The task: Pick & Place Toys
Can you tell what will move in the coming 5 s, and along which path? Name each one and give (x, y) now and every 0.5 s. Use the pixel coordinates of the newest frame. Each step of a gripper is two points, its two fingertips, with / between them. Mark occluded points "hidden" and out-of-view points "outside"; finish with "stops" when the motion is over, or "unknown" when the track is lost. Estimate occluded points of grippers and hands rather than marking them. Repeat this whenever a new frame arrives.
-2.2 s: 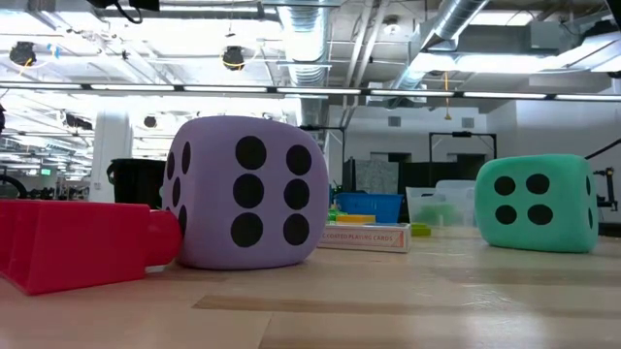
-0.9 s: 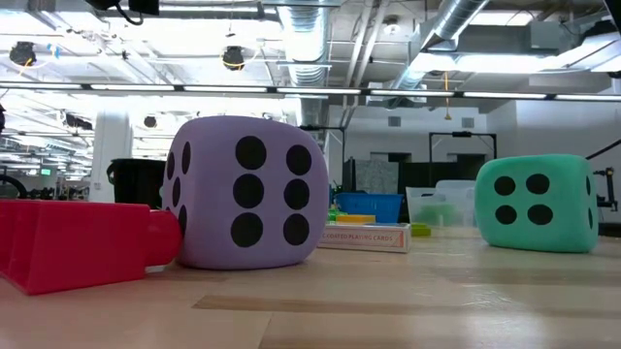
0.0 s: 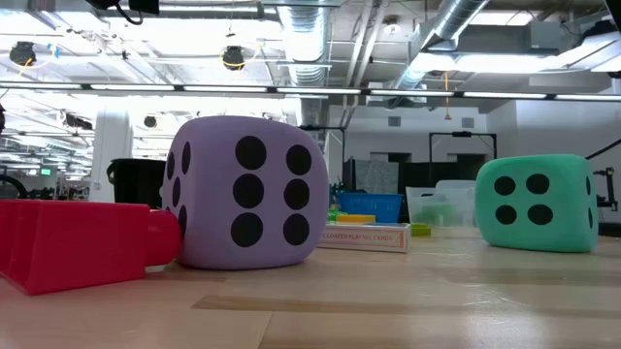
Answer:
orange toy block: hidden hidden hidden hidden hidden hidden (471, 56) (466, 121) (475, 150) (471, 199) (470, 210)
robot's left gripper: outside outside outside outside outside outside outside (268, 5)/outside (268, 26)/outside (269, 25)/outside (273, 21)/outside
robot's right gripper: outside outside outside outside outside outside (471, 43)/(484, 47) (458, 135)/(471, 137) (475, 156)/(488, 159) (451, 145)/(477, 155) (418, 88)/(431, 112)

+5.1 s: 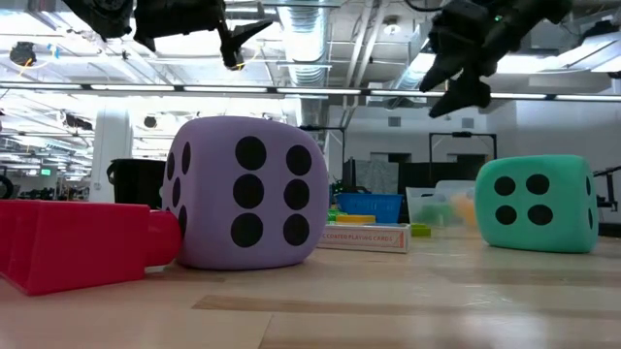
lime green flat brick: (413, 230) (413, 230) (413, 230) (413, 230) (413, 230) (413, 230) (413, 230) (413, 230) (413, 230) (414, 230) (391, 181)
robot's right gripper: (420, 91)/(429, 116) (418, 154)/(413, 166) (410, 203)/(396, 201) (405, 205)/(390, 205) (404, 203)/(391, 206) (383, 199)/(373, 205) (379, 196)/(369, 203) (408, 223)/(393, 224) (408, 241)/(391, 238) (408, 246)/(400, 245) (384, 195)/(383, 199)

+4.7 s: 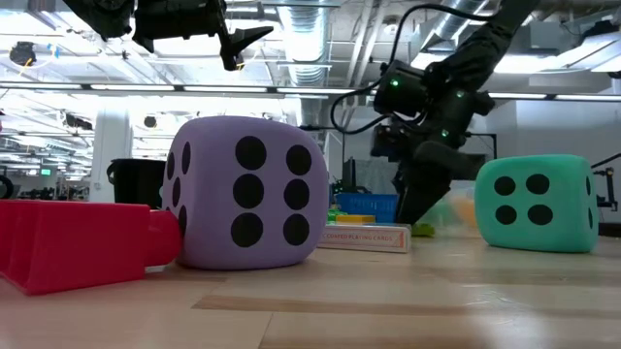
lime green flat brick: (415, 230) (375, 149) (362, 76) (323, 49) (292, 36) (287, 32) (285, 32) (282, 31) (281, 39) (277, 72) hidden
robot's left gripper: (273, 28)/outside (273, 25)/outside (273, 27)/outside (271, 39)/outside (268, 63)/(275, 22) (270, 65)/(276, 24) (271, 62)/(277, 21) (272, 53)/(276, 26) (276, 34)/(276, 29) (272, 59)/(273, 53) (270, 118)/(272, 114)
robot's right gripper: (408, 243)/(403, 243) (364, 152)/(366, 157) (354, 71)/(360, 75) (313, 45)/(318, 51) (282, 33)/(287, 40) (280, 30)/(284, 37) (274, 23)/(278, 31) (273, 22)/(277, 31) (273, 23)/(277, 32) (271, 17)/(279, 32) outside/(297, 4)

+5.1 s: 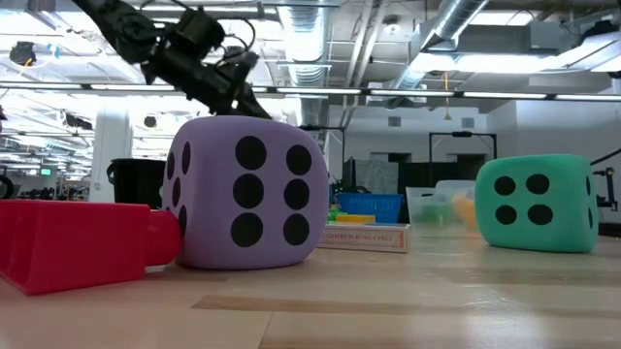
robot's left gripper: (271, 128)/(274, 125) (270, 154)/(275, 148) (276, 149)/(285, 130) (299, 106)/(302, 75) (284, 61)/(280, 14) (229, 101)/(225, 55) (185, 158)/(181, 126) (235, 160)/(246, 121) (247, 188)/(272, 161) (252, 193)/(281, 167) (256, 207)/(283, 187)
robot's right gripper: outside outside/(338, 13) outside outside outside outside outside outside outside outside outside

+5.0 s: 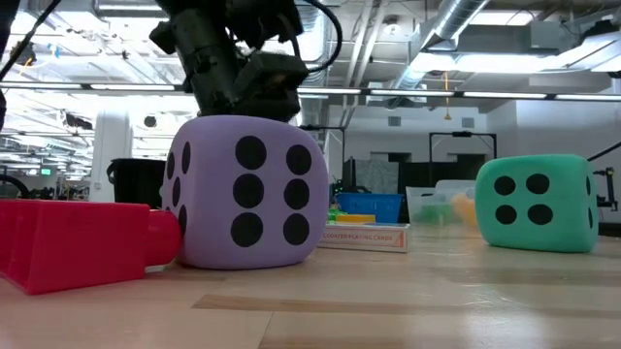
robot's left gripper: (256, 207)/(283, 187) (242, 238)/(266, 222) (249, 216)/(260, 206) (195, 84)/(196, 66) outside outside outside outside outside outside outside

